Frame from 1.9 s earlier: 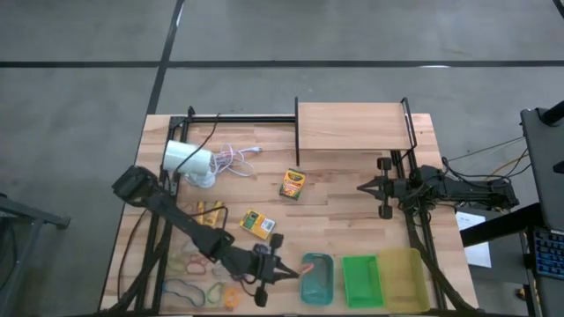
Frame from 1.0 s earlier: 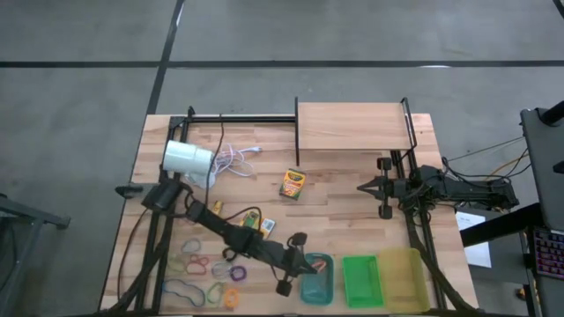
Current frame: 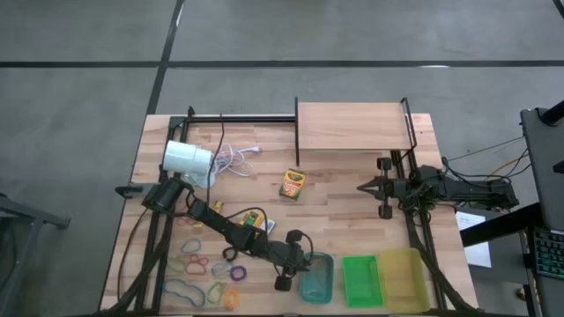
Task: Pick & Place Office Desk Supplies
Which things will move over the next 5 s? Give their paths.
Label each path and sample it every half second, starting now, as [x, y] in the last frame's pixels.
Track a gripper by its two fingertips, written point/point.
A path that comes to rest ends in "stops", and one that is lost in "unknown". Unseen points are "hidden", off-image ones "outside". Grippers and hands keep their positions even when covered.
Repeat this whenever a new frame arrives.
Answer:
robot's left gripper: [311, 265]/[309, 271] [313, 263]/[311, 275] [311, 263]/[309, 275] [291, 258]/[293, 269] [259, 258]/[266, 267] [219, 267]/[227, 273] [203, 263]/[211, 266] [204, 260]/[210, 263] [206, 261]/[212, 264] stops

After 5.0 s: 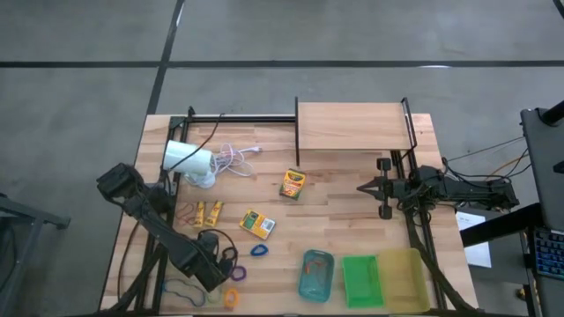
red rubber band: hidden hidden [243, 238] [262, 248] [281, 258] [296, 268] [308, 279] [315, 278] [313, 272] stops
robot's left gripper: [209, 262]/[210, 262] [223, 252]/[223, 252] [245, 241]/[245, 241] [263, 251]/[263, 251] [280, 260]/[280, 261] [296, 268]/[296, 268] [307, 288]/[307, 288] [318, 283]/[318, 283] [313, 276]/[313, 276] [305, 273]/[305, 273] [307, 268]/[304, 277]

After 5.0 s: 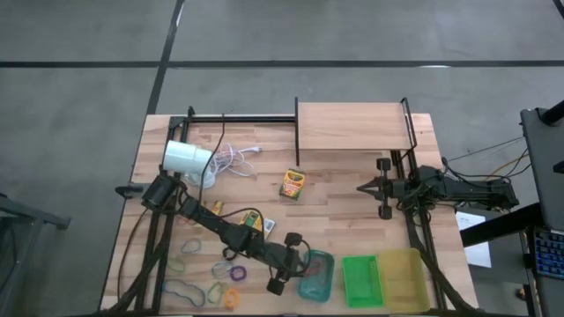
robot's left gripper: [307, 268]/[304, 277] [308, 268]/[304, 280] [295, 257]/[295, 268] [262, 236]/[268, 242] [212, 228]/[220, 233] [186, 227]/[193, 234] [179, 218]/[185, 225] [183, 218]/[187, 226] stops

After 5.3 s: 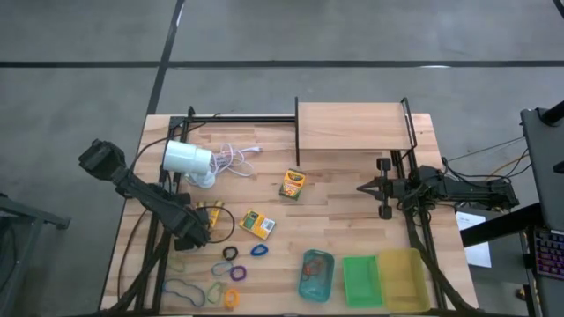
thin red rubber band: hidden hidden hidden hidden hidden [271, 234] [302, 251] [315, 264] [318, 266] [315, 268] [314, 269]
robot's left gripper: [187, 217]/[187, 222] [188, 218]/[188, 218] [189, 220]/[189, 220] [199, 230]/[199, 230] [230, 230]/[231, 230] [274, 232]/[275, 232] [304, 250]/[304, 251] [317, 264]/[317, 265] [320, 263]/[320, 263] [313, 265]/[313, 265] [313, 261]/[313, 271]

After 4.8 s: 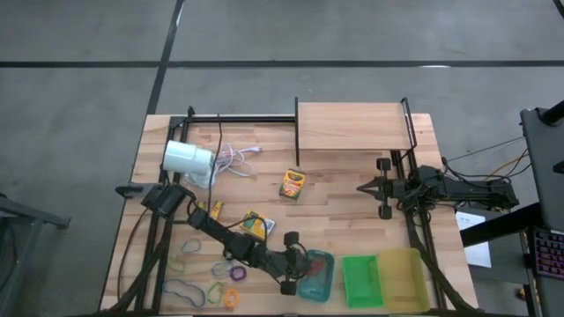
robot's left gripper: [313, 263]/[313, 268] [314, 259]/[313, 275] [313, 262]/[312, 279] [313, 260]/[311, 277] [305, 255]/[303, 271] [308, 256]/[306, 274] [277, 250]/[282, 266] [231, 262]/[241, 273] [219, 264]/[228, 277] stops

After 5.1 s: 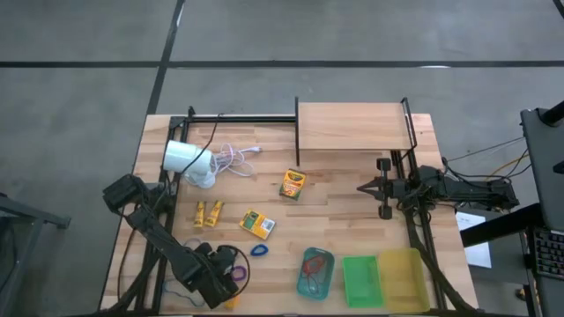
light blue rubber band: hidden hidden hidden hidden hidden [267, 246] [292, 249] [308, 257] [316, 265] stops
robot's left gripper: [222, 266]/[229, 276] [222, 266]/[225, 272] [224, 270]/[224, 270] [224, 272]/[224, 272] [248, 255]/[248, 255] [274, 249]/[274, 250] [298, 254]/[298, 254] [310, 261]/[310, 261] [316, 271]/[316, 272] [317, 273]/[316, 278] [317, 268]/[314, 283]

